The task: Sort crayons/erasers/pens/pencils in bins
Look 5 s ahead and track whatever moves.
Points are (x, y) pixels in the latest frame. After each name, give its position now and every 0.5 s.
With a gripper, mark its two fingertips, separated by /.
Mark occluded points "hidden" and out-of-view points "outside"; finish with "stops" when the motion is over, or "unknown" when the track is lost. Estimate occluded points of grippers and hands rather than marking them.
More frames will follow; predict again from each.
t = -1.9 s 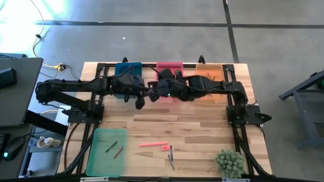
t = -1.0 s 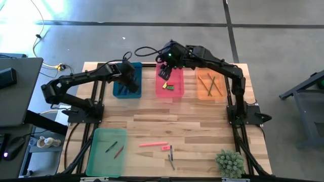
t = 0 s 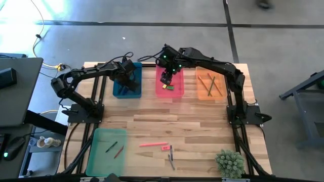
robot's left gripper: (126, 85)/(130, 87) (123, 80)/(126, 84) (119, 85)/(122, 89) stops
robot's right gripper: (162, 78)/(165, 73) (160, 89)/(162, 83) (164, 110)/(165, 104) (165, 131)/(165, 123) (166, 142)/(165, 135) (166, 145)/(166, 141) (167, 146)/(166, 142) (168, 146)/(168, 144) stops

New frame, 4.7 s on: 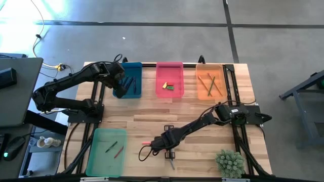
thick pink pencil: (156, 142) (156, 140) (156, 137) (159, 127) (164, 116) (173, 102) (191, 87) (203, 79) (205, 79) (204, 81) (204, 82)
robot's left gripper: (118, 85)/(121, 89) (118, 85)/(121, 89) (118, 85)/(121, 89) (119, 85)/(121, 89) (119, 85)/(121, 89) (119, 85)/(121, 89) (119, 85)/(122, 89) (119, 85)/(123, 88) (124, 84)/(128, 87) (126, 92)/(130, 94) (119, 99)/(124, 101)
robot's right gripper: (168, 143)/(168, 143) (169, 144)/(169, 144) (168, 139)/(168, 139) (169, 129)/(169, 129) (175, 117)/(175, 117) (183, 107)/(183, 107) (200, 94)/(200, 94) (212, 88)/(212, 88) (216, 87)/(216, 87) (213, 87)/(214, 87) (209, 88)/(212, 86)

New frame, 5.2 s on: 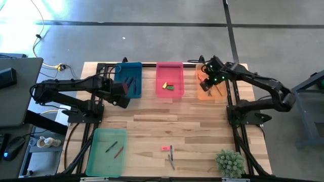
robot's left gripper: (116, 100)/(121, 102) (116, 103)/(120, 107) (116, 111)/(118, 115) (115, 112)/(118, 117) (115, 110)/(118, 115) (113, 104)/(116, 109) (113, 100)/(116, 105) (114, 99)/(117, 105) (114, 99)/(117, 105) (114, 102)/(116, 107) (119, 107)/(120, 113)
robot's right gripper: (204, 85)/(206, 83) (191, 97)/(193, 95) (179, 115)/(181, 112) (178, 128)/(181, 126) (174, 141)/(177, 138) (171, 148)/(174, 146) (170, 152)/(174, 151) (171, 153)/(175, 152) (177, 150)/(177, 150) stops

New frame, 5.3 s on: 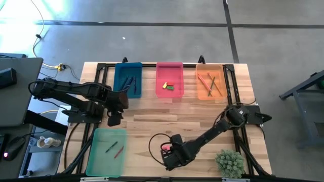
dark blue crayon: hidden hidden (152, 134) (152, 133) (151, 132) (151, 130) (150, 130) (145, 131) (136, 131) hidden hidden
robot's left gripper: (123, 112)/(123, 118) (133, 120)/(131, 126) (142, 127)/(139, 132) (150, 129)/(147, 135) (152, 127)/(149, 133) (153, 125)/(151, 129) (152, 126)/(152, 127) (150, 127)/(150, 127) (132, 132)/(132, 133) (113, 140)/(113, 141) (110, 146)/(111, 147)
robot's right gripper: (174, 150)/(174, 150) (163, 144)/(163, 144) (156, 135)/(156, 135) (151, 134)/(151, 134) (152, 131)/(152, 131) (151, 129)/(151, 129) (151, 128)/(151, 128) (152, 132)/(154, 126) (159, 124)/(162, 118) (159, 121)/(162, 114) (161, 125)/(163, 118)

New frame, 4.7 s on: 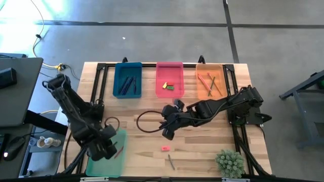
robot's left gripper: (111, 143)/(111, 143) (109, 147)/(111, 149) (110, 144)/(112, 149) (116, 133)/(117, 138) (118, 122)/(118, 127) (118, 122)/(118, 127) (111, 114)/(111, 119) (109, 109)/(108, 113) (109, 108)/(109, 112) (111, 103)/(111, 108) (115, 94)/(117, 98)
robot's right gripper: (160, 122)/(163, 116) (161, 127)/(163, 120) (163, 138)/(164, 131) (167, 147)/(166, 141) (167, 151)/(167, 145) (167, 152)/(167, 146) (168, 148)/(168, 147) (167, 148)/(167, 147) (161, 136)/(161, 134) (159, 107)/(160, 105) (164, 85)/(165, 84)

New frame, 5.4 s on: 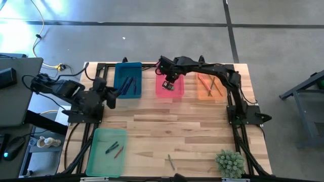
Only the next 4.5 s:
robot's left gripper: (118, 89)/(122, 92) (122, 86)/(127, 89) (129, 91)/(133, 94) (130, 91)/(134, 95) (124, 88)/(127, 92) (119, 89)/(121, 94) stops
robot's right gripper: (169, 80)/(170, 79) (171, 81)/(171, 80) (170, 82)/(172, 78) (168, 81)/(170, 76) (165, 99)/(168, 96) (164, 125)/(169, 123) (161, 144)/(166, 143) (162, 159)/(166, 157) (160, 146)/(164, 144) (164, 154)/(168, 152)

